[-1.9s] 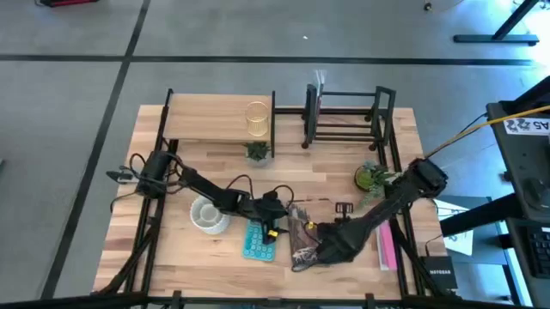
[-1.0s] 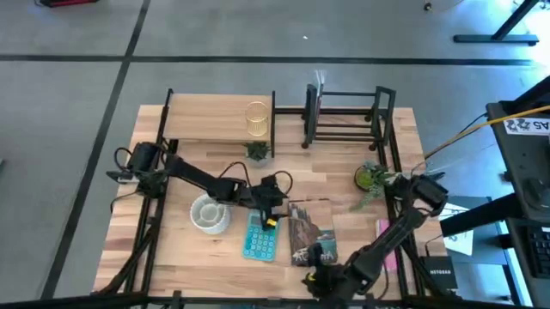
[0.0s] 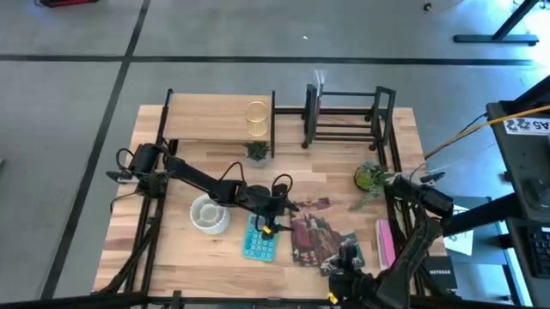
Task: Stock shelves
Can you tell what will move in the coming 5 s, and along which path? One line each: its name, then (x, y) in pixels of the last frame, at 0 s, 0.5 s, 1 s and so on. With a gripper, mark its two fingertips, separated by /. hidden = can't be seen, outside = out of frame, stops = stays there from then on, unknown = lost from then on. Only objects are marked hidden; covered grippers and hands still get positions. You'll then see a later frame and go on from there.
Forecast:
Acadia book: (330, 242) (329, 240) (321, 237) (321, 235) (324, 233) (326, 229) (325, 225) (315, 230) (308, 230) (303, 227) (300, 224)
pink illustrated book: (313, 233) (313, 233) (306, 231) (303, 231) (303, 231) (303, 231) (303, 231) (303, 232) stops
left gripper: (294, 229)/(299, 210) (295, 235)/(298, 216) (289, 241)/(295, 221) (287, 241)/(292, 221) (286, 239)/(291, 219) (286, 239)/(291, 219) (286, 239)/(292, 219) (287, 239)/(293, 221) (285, 235)/(290, 222) (280, 229)/(283, 222) (276, 223)/(278, 220)
right gripper: (336, 262)/(342, 260) (333, 245)/(339, 245) (315, 237)/(323, 237) (321, 251)/(328, 250) (331, 261)/(337, 259) (329, 248)/(335, 247) (330, 242)/(336, 241) (324, 246)/(330, 245) (322, 246)/(328, 245) (323, 242)/(329, 241) (324, 233)/(333, 233)

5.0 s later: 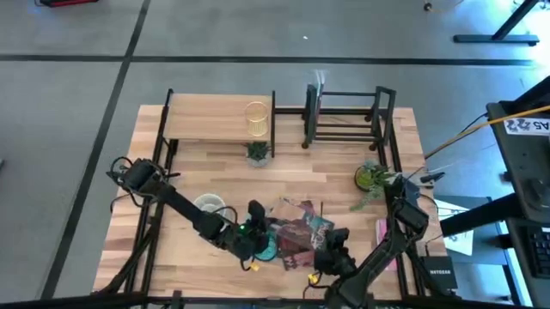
Acadia book: (300, 224) (297, 215) (303, 227) (303, 227) (304, 226) (310, 228) (311, 226) (306, 220) (307, 213) (313, 214) (309, 196)
left gripper: (276, 223)/(278, 220) (273, 219)/(275, 215) (278, 220)/(279, 216) (278, 220)/(279, 217) (280, 223)/(281, 220) (280, 225)/(280, 219) (279, 223)/(278, 215) (278, 218)/(275, 209) stops
right gripper: (324, 233)/(333, 233) (330, 253)/(351, 253) (296, 239)/(316, 235) (292, 229)/(311, 227) (294, 227)/(310, 228) (306, 229)/(314, 229) (313, 228)/(318, 227) (314, 225)/(321, 223) (314, 220)/(321, 219) (318, 226)/(324, 226) (315, 210)/(321, 209)

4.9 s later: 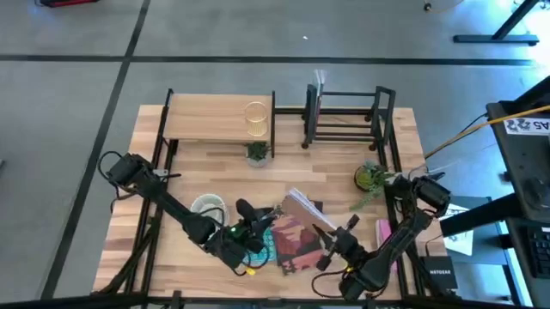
Acadia book: (307, 214) (318, 126) (357, 84) (335, 91) (329, 96) (325, 100) (326, 101) (324, 102) (321, 104) (317, 106) (312, 107)
black book rack: (347, 118) (347, 118) (347, 118) (347, 118) (347, 116) (347, 118) (347, 118) (347, 118) (347, 118) (341, 124) (338, 128)
right gripper: (313, 225)/(319, 224) (325, 149)/(331, 147) (353, 107)/(358, 107) (331, 101)/(336, 100) (326, 104)/(331, 103) (321, 108)/(327, 107) (321, 111)/(332, 111) (327, 116)/(337, 117) (322, 109)/(327, 112) (318, 110)/(323, 113) (316, 113)/(322, 116)

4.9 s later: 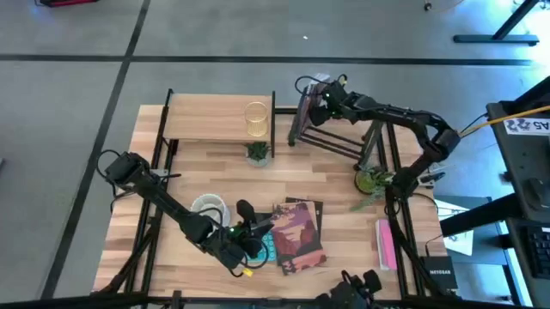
pink illustrated book: (298, 238) (298, 238) (298, 238) (298, 238) (298, 238) (298, 238) (298, 238) (298, 238) (302, 230) (307, 223) (309, 221)
black book: (302, 231) (302, 231) (302, 231) (302, 231) (302, 231) (302, 231) (302, 231) (302, 231) (304, 224) (306, 217) (307, 214)
black book rack: (338, 128) (338, 128) (338, 128) (338, 127) (341, 122) (345, 117) stops
left gripper: (274, 225)/(272, 214) (274, 226)/(272, 214) (274, 226)/(273, 215) (274, 226)/(274, 215) (274, 226)/(274, 215) (274, 226)/(274, 215) (274, 226)/(274, 215) (277, 232)/(278, 217) (281, 225)/(283, 209) (285, 217)/(288, 201) (287, 216)/(290, 200)
right gripper: (315, 110)/(320, 113) (322, 123)/(331, 125) (330, 136)/(343, 137) (337, 145)/(352, 143) (344, 140)/(358, 138) (347, 133)/(361, 132) (345, 135)/(360, 134) (334, 191)/(350, 187) (334, 205)/(349, 203) (333, 220)/(348, 219) (321, 234)/(338, 231)

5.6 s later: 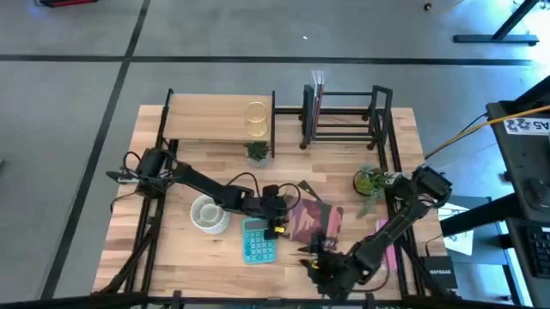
pink illustrated book: (310, 222) (310, 222) (309, 221) (317, 230) (313, 231) (307, 233) (306, 232) (306, 228) (316, 214) (338, 153) (361, 93)
left gripper: (288, 220)/(290, 206) (288, 220)/(290, 206) (286, 222)/(288, 209) (280, 238)/(286, 222) (288, 243)/(294, 232) (287, 237)/(292, 231) (286, 236)/(289, 232) (283, 229)/(286, 224) (282, 220)/(284, 209) (279, 215)/(278, 204) (275, 210)/(272, 199)
right gripper: (298, 250)/(319, 244) (296, 242)/(316, 237) (301, 235)/(311, 233) (311, 243)/(318, 241) (309, 249)/(318, 248) (304, 253)/(323, 252) (301, 243)/(319, 240) (304, 234)/(313, 233) (323, 221)/(329, 219) (344, 168)/(350, 166) (364, 114)/(370, 112)

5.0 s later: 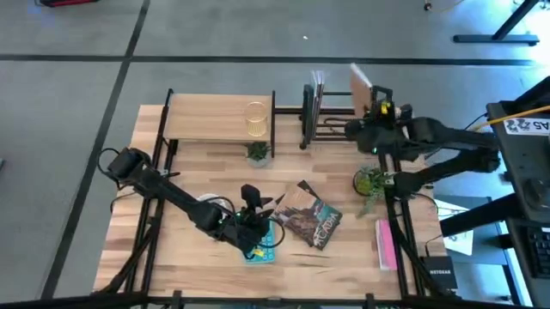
pink illustrated book: (361, 93) (348, 95) (336, 98) (330, 100) (327, 102) (327, 104) (323, 104) (320, 105) (319, 105) stops
right gripper: (364, 114)/(370, 112) (350, 112)/(356, 111) (335, 110)/(341, 110) (328, 111)/(335, 111) (326, 114)/(334, 115) (331, 113)/(338, 116) (329, 111)/(334, 115) (325, 111)/(330, 115) (324, 112)/(329, 115) stops

